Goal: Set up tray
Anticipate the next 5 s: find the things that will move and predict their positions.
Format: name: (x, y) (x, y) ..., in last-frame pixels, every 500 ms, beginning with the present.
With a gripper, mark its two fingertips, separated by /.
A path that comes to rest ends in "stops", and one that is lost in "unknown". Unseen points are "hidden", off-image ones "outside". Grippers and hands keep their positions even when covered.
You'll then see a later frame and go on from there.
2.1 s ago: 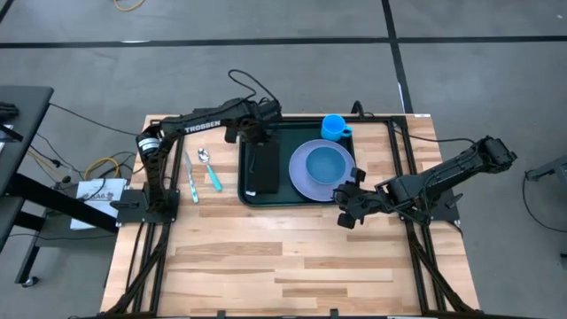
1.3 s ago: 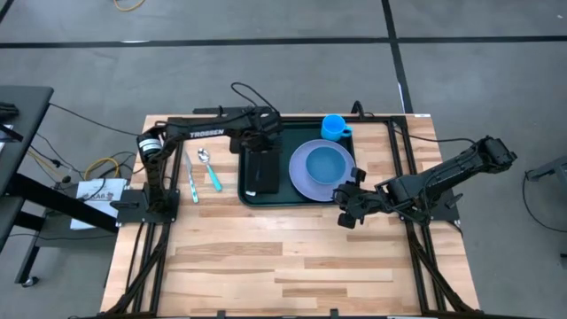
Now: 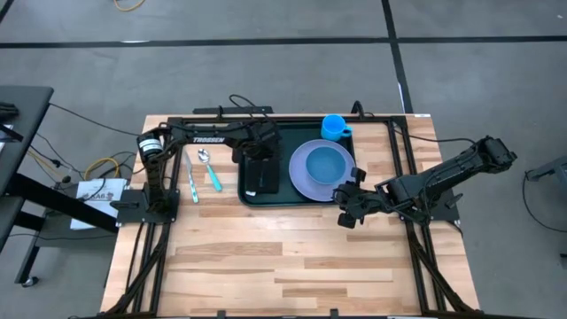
robot's left gripper: (264, 159)/(265, 159) (264, 161)/(264, 161) (264, 161)/(266, 161) (265, 161)/(266, 161) (240, 160)/(241, 160) (216, 158)/(218, 158) (213, 165)/(214, 165) (212, 166)/(212, 166) (220, 165)/(220, 165) stops
robot's right gripper: (332, 197)/(334, 191) (332, 197)/(334, 191) (332, 197)/(334, 191) (332, 197)/(334, 191) (332, 197)/(333, 191) (330, 198)/(332, 192) (331, 198)/(332, 192) (331, 198)/(332, 192) (331, 198)/(332, 192) (325, 181)/(328, 176) (338, 181)/(342, 176)

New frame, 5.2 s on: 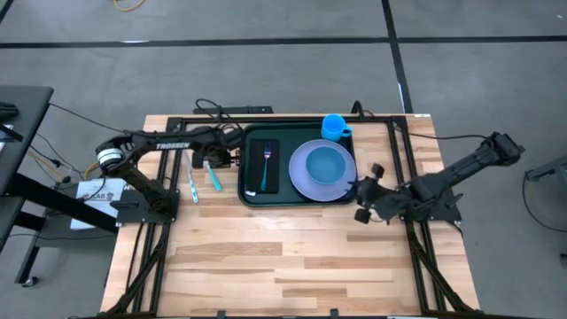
robot's left gripper: (223, 165)/(223, 165) (224, 166)/(224, 166) (224, 165)/(224, 165) (224, 164)/(225, 164) (227, 158)/(227, 158) (222, 149)/(223, 149) (232, 144)/(232, 143) (238, 145)/(238, 144) (232, 148)/(234, 145) (217, 162)/(220, 157) (211, 163)/(214, 158)
robot's right gripper: (345, 188)/(347, 182) (349, 201)/(349, 195) (349, 193)/(350, 188) stops

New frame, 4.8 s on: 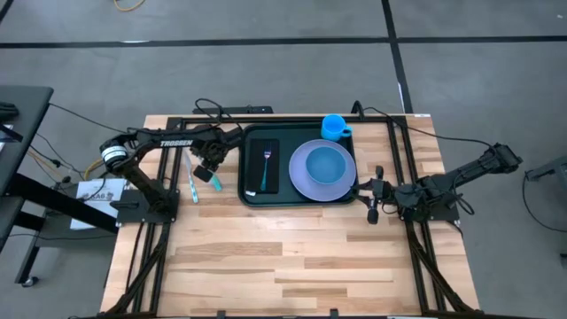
spoon with turquoise handle: (210, 169) (210, 169) (210, 169) (210, 169) (210, 169) (211, 169) (212, 169) (216, 165) (223, 158) (229, 152) (242, 152)
robot's left gripper: (214, 163)/(217, 158) (207, 166)/(210, 161) (205, 170)/(207, 165) (203, 166)/(206, 162) (207, 168)/(210, 163) (207, 168)/(210, 163) (208, 166)/(209, 165) (212, 162)/(213, 161) (220, 152)/(220, 152) (222, 148)/(222, 148) (236, 138)/(236, 138)

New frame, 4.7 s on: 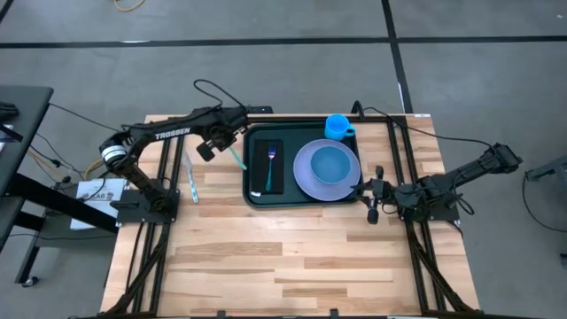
spoon with turquoise handle: (231, 150) (249, 154) (252, 166) (263, 163) stops
robot's left gripper: (227, 143)/(227, 143) (248, 147)/(248, 147) (248, 160)/(248, 160) (263, 153)/(263, 153) (263, 152)/(263, 152) (264, 151)/(264, 151) (264, 152)/(264, 152) (261, 153)/(263, 153) (233, 164)/(235, 163) (225, 171)/(227, 170) (218, 154)/(220, 152)

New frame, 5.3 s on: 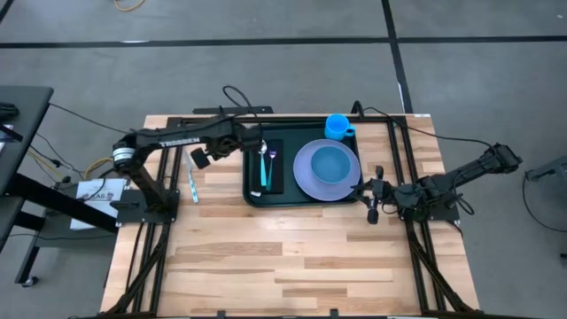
knife with patterned handle: (190, 176) (190, 176) (190, 176) (190, 176) (190, 176) (190, 176) (190, 176) (190, 176) (190, 176) (193, 174) (201, 170)
robot's left gripper: (216, 149)/(219, 147) (179, 170)/(180, 169) (186, 173)/(186, 172) (186, 168)/(187, 168) (185, 167)/(186, 166) (187, 172)/(191, 169) (184, 175)/(192, 170) (185, 175)/(193, 170) (186, 175)/(193, 169) (191, 172)/(193, 170) (193, 168)/(194, 168)

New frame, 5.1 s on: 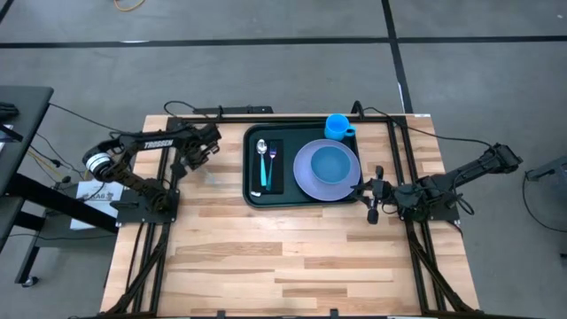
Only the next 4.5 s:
knife with patterned handle: (203, 169) (215, 166) (221, 164) stops
robot's left gripper: (196, 165)/(197, 165) (208, 159)/(208, 159) (216, 154)/(216, 154) (216, 151)/(216, 151) (213, 154)/(216, 150) (213, 157)/(218, 151) (225, 159)/(229, 153) (231, 151)/(233, 143) (224, 152)/(226, 147) (210, 160)/(214, 154)

